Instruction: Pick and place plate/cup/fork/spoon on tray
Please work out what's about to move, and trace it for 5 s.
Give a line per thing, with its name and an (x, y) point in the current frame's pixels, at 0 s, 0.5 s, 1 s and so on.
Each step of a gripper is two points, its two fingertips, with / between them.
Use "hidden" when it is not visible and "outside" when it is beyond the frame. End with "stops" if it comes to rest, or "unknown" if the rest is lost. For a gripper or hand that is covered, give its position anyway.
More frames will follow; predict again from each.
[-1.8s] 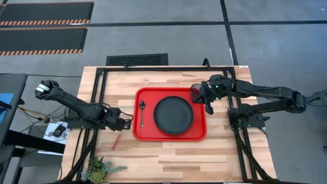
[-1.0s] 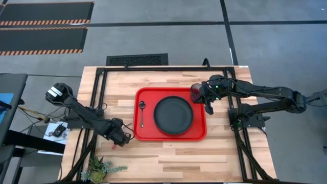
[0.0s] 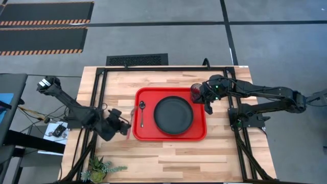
fork with pink handle: (131, 123) (146, 108) (158, 95) (164, 91) (167, 88) (167, 87) (168, 83) (174, 77) (177, 74) (173, 73) (168, 73)
robot's left gripper: (130, 126)/(131, 126) (146, 112)/(146, 112) (160, 98)/(160, 98) (167, 93)/(167, 93) (168, 91)/(168, 91) (167, 90)/(167, 90) (167, 88)/(166, 89) (166, 87)/(165, 89) (159, 83)/(161, 85) (158, 77)/(161, 80) (159, 75)/(161, 78)
robot's right gripper: (193, 103)/(193, 102) (190, 100)/(190, 100) (185, 105)/(184, 105) (177, 102)/(177, 99) (167, 102)/(167, 99) (165, 100)/(165, 99) (166, 95)/(166, 95) (172, 89)/(172, 88) (177, 84)/(177, 83) (169, 82)/(170, 81) (165, 81)/(166, 81)

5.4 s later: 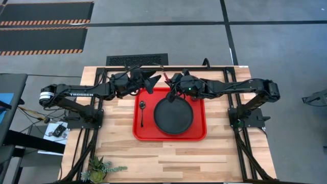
fork with pink handle: (163, 73) (163, 73) (163, 74) (162, 74) (156, 90) (149, 106) (147, 111) (149, 109) (149, 109) stops
robot's left gripper: (156, 71)/(160, 75) (161, 70)/(167, 75) (162, 68)/(165, 71) (162, 69)/(163, 70) (150, 88)/(150, 88) (147, 108)/(148, 108) (149, 112)/(150, 112) (150, 108)/(151, 108) stops
robot's right gripper: (165, 81)/(166, 80) (166, 82)/(166, 81) (165, 82)/(166, 81) (164, 83)/(166, 80) (186, 80)/(188, 77) (200, 80)/(200, 80) (202, 79)/(202, 79) (202, 79)/(202, 78) stops

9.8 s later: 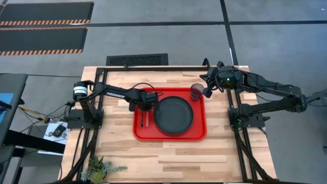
robot's left gripper: (147, 109)/(148, 109) (147, 109)/(150, 109) (146, 109)/(149, 109) (146, 110)/(149, 110) (147, 113)/(150, 113) (148, 114)/(151, 114) (150, 108)/(153, 109) (158, 103)/(158, 103) (145, 99)/(145, 99) (132, 96)/(132, 96) (126, 95)/(126, 95)
robot's right gripper: (200, 77)/(200, 76) (200, 77)/(200, 76) (200, 77)/(200, 76) (200, 77)/(200, 76) (200, 77)/(200, 76) (200, 77)/(200, 77) (199, 78)/(199, 78) (195, 85)/(195, 84) (189, 81)/(189, 81) (189, 84)/(189, 84) (202, 87)/(202, 87)

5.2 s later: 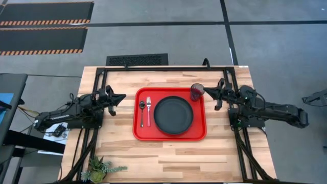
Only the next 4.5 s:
robot's right gripper: (204, 89)/(204, 89) (205, 93)/(205, 93) (203, 98)/(203, 97) stops

